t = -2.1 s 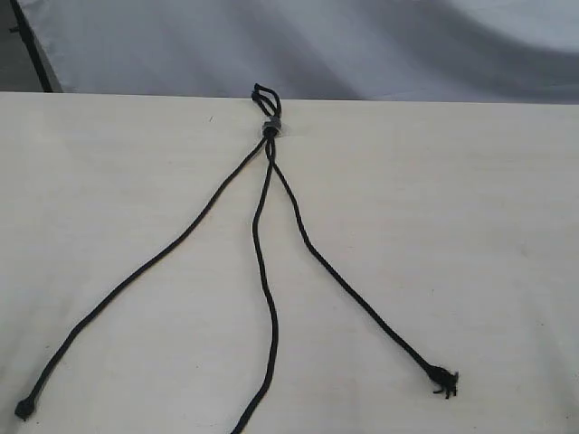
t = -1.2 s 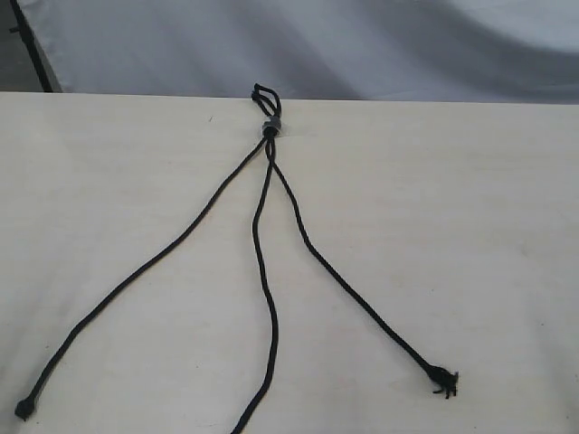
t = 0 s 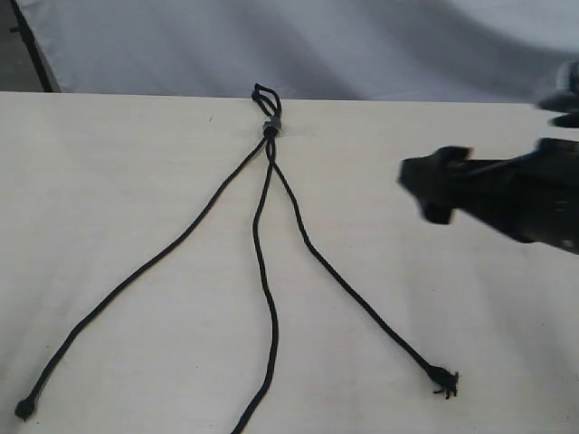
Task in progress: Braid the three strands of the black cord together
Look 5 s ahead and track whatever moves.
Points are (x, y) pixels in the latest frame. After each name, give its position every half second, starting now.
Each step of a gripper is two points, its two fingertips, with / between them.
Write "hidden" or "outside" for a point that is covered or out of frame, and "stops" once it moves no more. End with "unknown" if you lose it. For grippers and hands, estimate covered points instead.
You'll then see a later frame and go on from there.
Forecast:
black three-strand cord: (253, 268) (253, 268) (253, 268) (253, 268) (253, 268) (255, 268) (238, 261) (219, 251) (208, 246) stops
robot's right gripper: (378, 179)/(461, 179) (177, 267)/(251, 216) (233, 233)/(300, 189) (198, 300)/(262, 239) (233, 360)/(289, 297) (261, 334)/(265, 329) (183, 244)/(185, 242) (122, 240)/(125, 240) (105, 215)/(108, 216) (64, 233)/(87, 237) (107, 229)/(134, 204)

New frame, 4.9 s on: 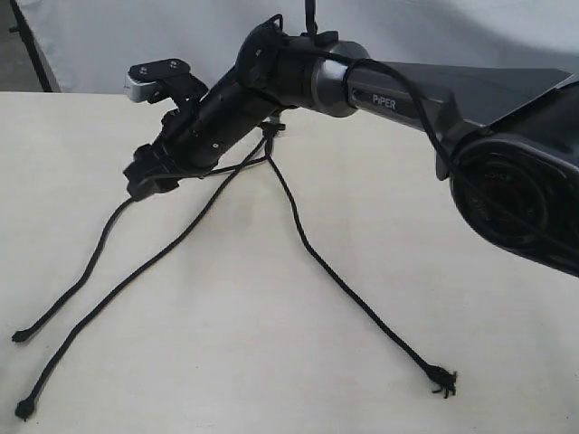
black three-strand cord: (206, 248) (206, 248) (217, 242) (228, 237) (239, 221) (251, 210) (260, 211) (256, 227) (253, 243) stops
robot's right gripper: (101, 211)/(134, 191) (93, 317)/(94, 273) (122, 339)/(122, 337) (174, 273)/(173, 272) (219, 199)/(219, 197) (274, 168)/(275, 167) (317, 163)/(319, 165) (327, 93)/(350, 106) (187, 278)/(242, 252) (213, 260)/(275, 246) (232, 288)/(291, 281)

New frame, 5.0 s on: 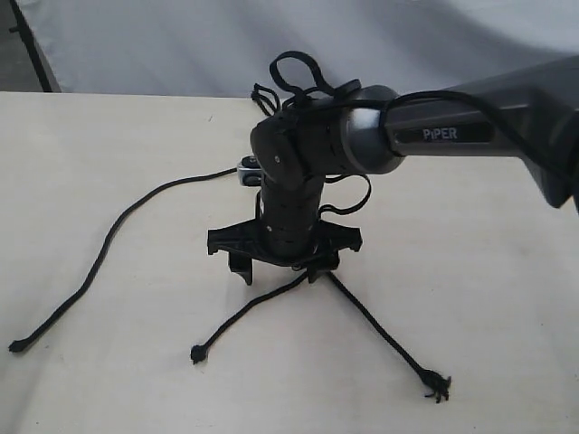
black three-strand cord: (252, 246) (257, 253) (267, 237) (285, 226) (270, 239) (253, 247) (276, 240) (216, 259) (248, 257) (280, 254) (306, 254)
robot's right gripper: (232, 288)/(291, 281) (267, 307)/(282, 305) (278, 199)/(281, 197) (391, 177)/(393, 175) (291, 276)/(293, 274) (224, 279)/(225, 277) (339, 249)/(341, 247) (224, 349)/(225, 346) (271, 274)/(272, 272) (363, 234)/(364, 233) (424, 279)/(425, 278)

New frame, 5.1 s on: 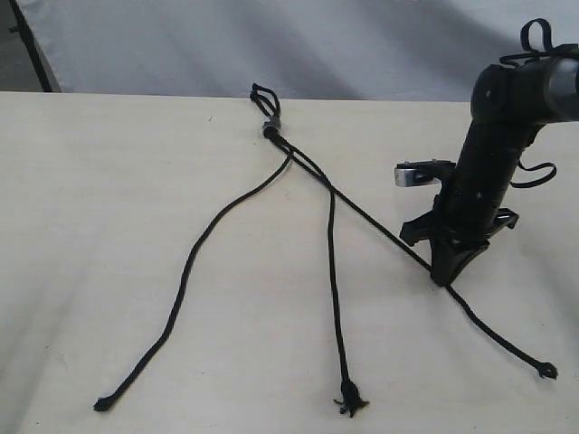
black three-strand cord: (310, 256) (313, 259) (313, 259) (294, 259) (294, 259) (294, 259) (290, 259) (270, 257) (243, 256) (228, 259) (218, 262)
robot's right gripper: (423, 282)/(425, 282) (384, 255)/(415, 240) (302, 336)/(330, 306) (227, 424)/(255, 381) (197, 375)/(226, 332) (215, 351)/(248, 314) (238, 322)/(277, 306) (176, 261)/(179, 261) (115, 271)/(117, 272) (104, 293)/(117, 295) (106, 283)/(154, 272)

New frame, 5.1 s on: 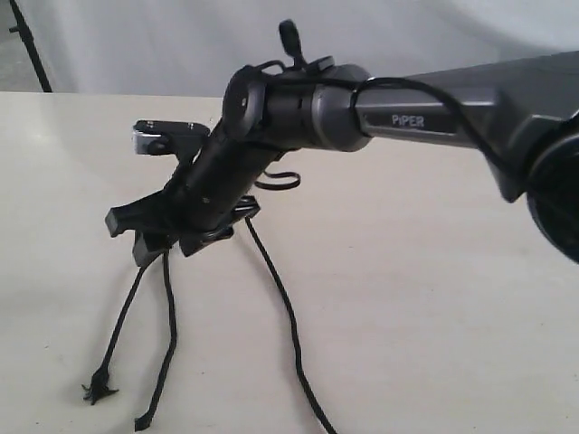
black three-strand cord: (216, 262) (216, 262) (231, 265) (254, 263) (293, 272) (295, 270) (296, 263) (297, 256) (293, 254) (285, 256) (279, 258)
robot's right gripper: (116, 276)/(163, 263) (142, 347)/(182, 314) (207, 350)/(218, 333) (254, 327)/(255, 325) (314, 361)/(315, 359) (313, 363)/(314, 361) (315, 345)/(316, 343) (346, 228)/(347, 226) (362, 284)/(363, 283) (323, 318)/(324, 317) (364, 274)/(365, 273)

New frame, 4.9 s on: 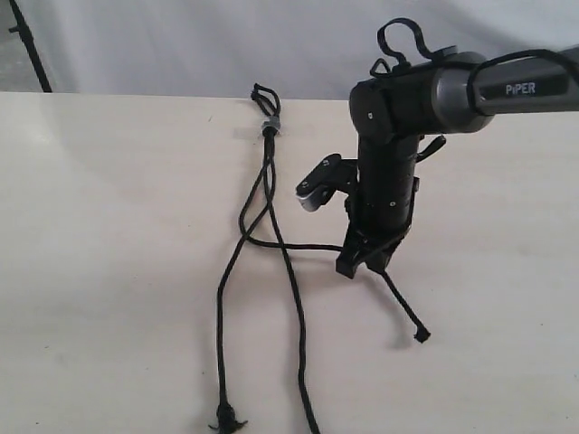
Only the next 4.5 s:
black three-strand cord: (279, 258) (282, 258) (286, 258) (289, 258) (289, 258) (289, 258) (268, 261) (247, 264) (226, 267) (221, 266)
robot's right gripper: (357, 271)/(358, 270) (370, 285)/(378, 273) (268, 221)/(305, 189) (281, 332)/(316, 291) (288, 381)/(322, 332) (278, 366)/(313, 318) (306, 348)/(307, 346) (251, 300)/(253, 298) (172, 293)/(175, 294) (156, 296)/(158, 297)

